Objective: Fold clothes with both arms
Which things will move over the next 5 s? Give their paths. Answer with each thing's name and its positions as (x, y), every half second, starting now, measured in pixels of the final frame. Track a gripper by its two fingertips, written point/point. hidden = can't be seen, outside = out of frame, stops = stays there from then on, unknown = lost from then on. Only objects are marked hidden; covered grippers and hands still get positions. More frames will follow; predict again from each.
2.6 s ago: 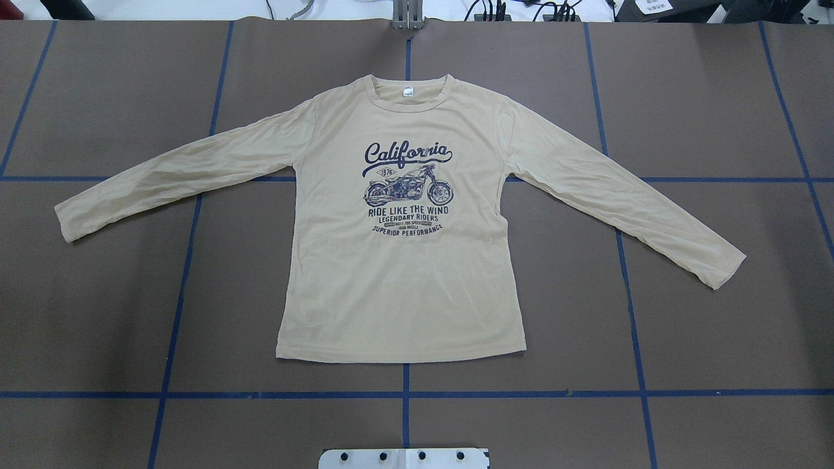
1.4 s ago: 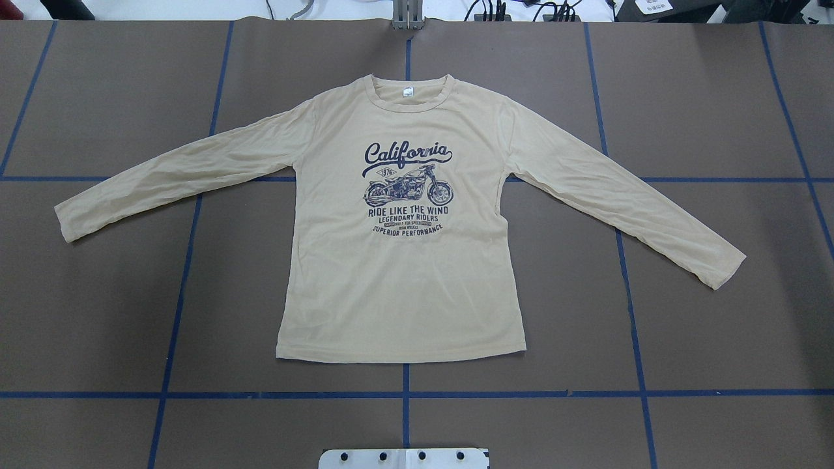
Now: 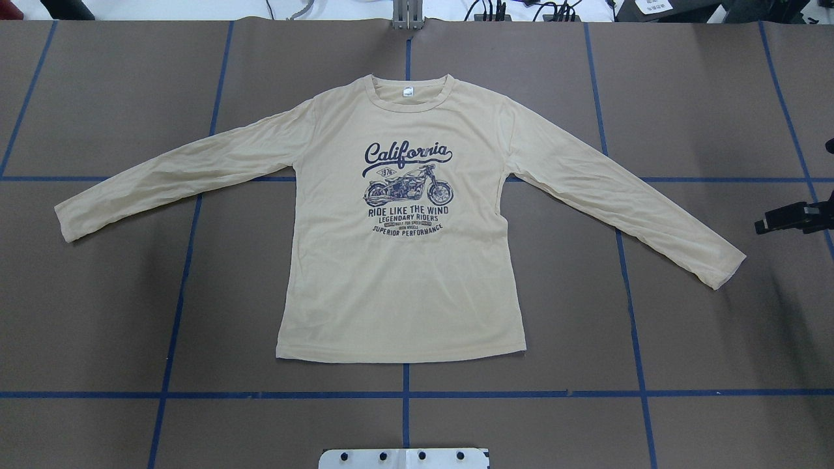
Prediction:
cream long-sleeve shirt: (403, 212) (403, 212) (403, 212) (403, 212) (403, 212) (401, 212) (397, 211) (392, 210) (385, 211) (377, 212) (371, 212)
robot's right gripper: (760, 228)/(803, 227) (711, 253)/(755, 252) (705, 263)/(750, 262) (706, 265)/(749, 264) (713, 266)/(733, 266) (717, 260)/(718, 260) (692, 207)/(693, 207) (620, 134)/(621, 135) (529, 87)/(530, 87) (428, 65)/(429, 65) (381, 75)/(383, 76)

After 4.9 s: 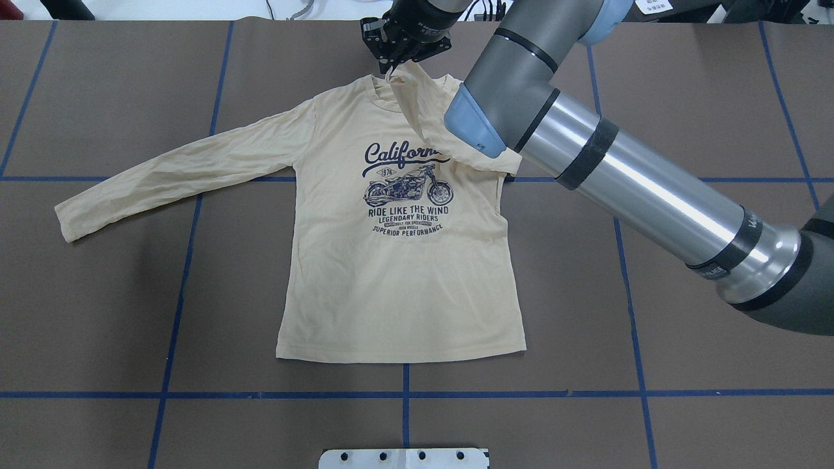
robot's left gripper: outside outside outside outside outside/(3, 111) outside/(34, 98) (36, 138)/(83, 139) (33, 193)/(81, 191) (34, 210)/(81, 208) (41, 219)/(84, 217) (51, 219)/(82, 218)
robot's right gripper: (384, 70)/(385, 70) (380, 99)/(381, 99) (351, 120)/(352, 120) (309, 103)/(336, 103) (292, 100)/(343, 104) (312, 90)/(364, 97) (395, 99)/(449, 104) (515, 128)/(571, 125) (562, 145)/(617, 140) stops

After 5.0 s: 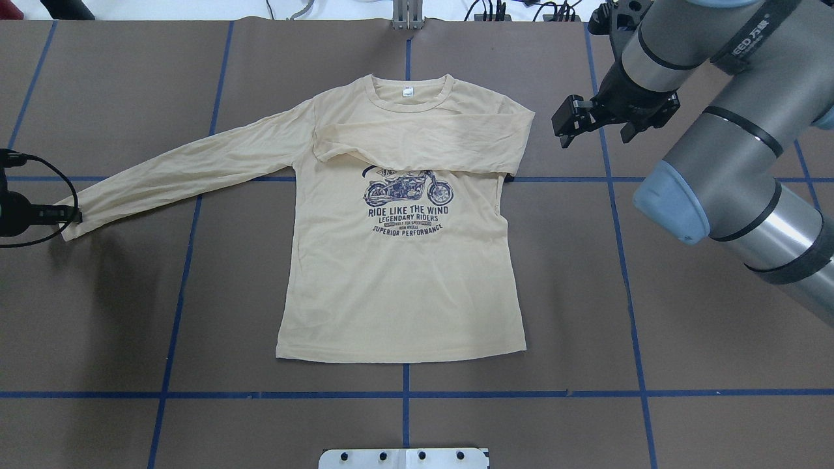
cream long-sleeve shirt: (371, 212) (372, 212) (373, 212) (382, 212) (391, 212) (401, 214) stops
robot's left gripper: (51, 219)/(82, 218) (68, 217)/(76, 216) (85, 213)/(86, 213) (125, 185)/(126, 185) (220, 100)/(221, 100) (331, 61)/(332, 60) (413, 67)/(414, 66) (433, 84)/(434, 84) (452, 114)/(453, 114) (479, 153)/(499, 143) (459, 144)/(500, 126)
robot's right gripper: (564, 144)/(620, 139) (565, 142)/(621, 138) (574, 143)/(631, 138) (608, 153)/(667, 148) (662, 167)/(722, 158) (685, 179)/(746, 171) (686, 180)/(748, 172) (684, 179)/(746, 171) (683, 178)/(744, 170) (681, 177)/(742, 169) (673, 176)/(733, 169)

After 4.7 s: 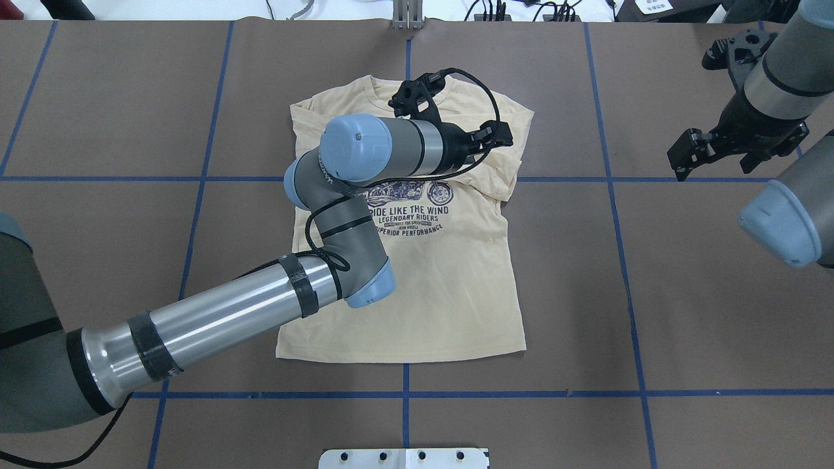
robot's left gripper: (476, 154)/(508, 139) (440, 137)/(481, 119) (352, 157)/(392, 140) (270, 200)/(313, 187) (250, 247)/(292, 238) (253, 252)/(296, 244) stops
robot's right gripper: (680, 177)/(741, 169) (655, 172)/(714, 166) (574, 173)/(629, 178) (532, 215)/(585, 223) (499, 280)/(550, 287) (490, 316)/(539, 320) (495, 332)/(543, 335) (497, 346)/(542, 348) (506, 353)/(533, 355) (515, 357)/(528, 358) (520, 350)/(520, 350)

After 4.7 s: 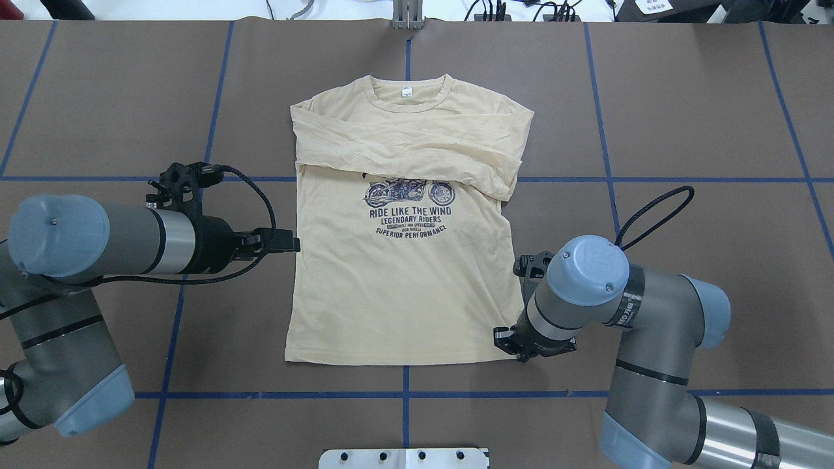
robot's left gripper: (255, 252)/(298, 245) (255, 252)/(298, 244) (263, 286)/(308, 278) (273, 335)/(320, 327) (275, 343)/(319, 335) (276, 345)/(317, 338) (277, 349)/(314, 343) (277, 350)/(312, 344) (284, 350)/(308, 346) (298, 348)/(299, 347) (295, 347)/(297, 347)
robot's right gripper: (520, 355)/(520, 355) (519, 347)/(519, 348) (511, 343)/(511, 343) (508, 338)/(509, 338) (507, 334)/(508, 334) (507, 334)/(507, 334) (507, 332)/(508, 333) (508, 331)/(508, 331) (508, 331)/(509, 331) (509, 331)/(509, 331) (516, 335)/(516, 335)

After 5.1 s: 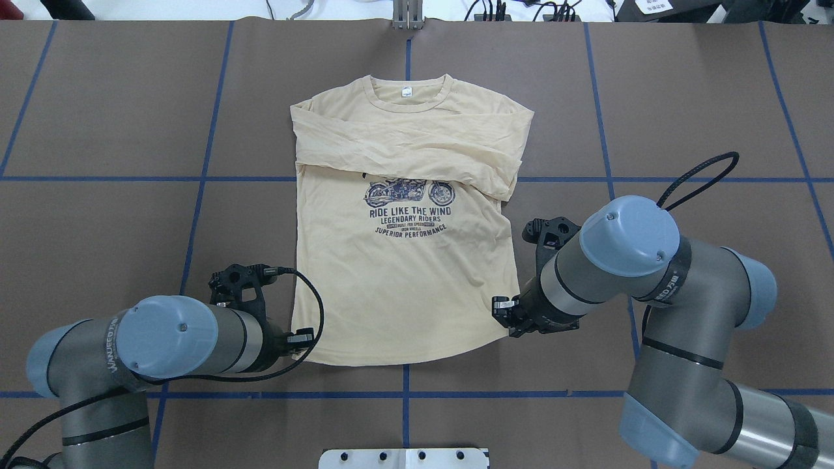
cream long-sleeve shirt: (408, 220) (408, 250) (409, 287) (410, 268) (409, 218) (411, 202) stops
robot's left gripper: (293, 350)/(295, 350) (288, 395)/(289, 395) (283, 427)/(284, 427) (294, 350)/(296, 350) (254, 236)/(255, 235) (267, 164)/(269, 163) (283, 143)/(284, 143) (305, 133)/(306, 133) (310, 130)/(311, 130) stops
robot's right gripper: (518, 344)/(519, 344) (514, 407)/(515, 407) (516, 439)/(516, 439) (526, 357)/(526, 357) (532, 249)/(533, 249) (540, 167)/(541, 167) (522, 128)/(523, 129) (516, 129)/(517, 129) (505, 138)/(506, 138) stops

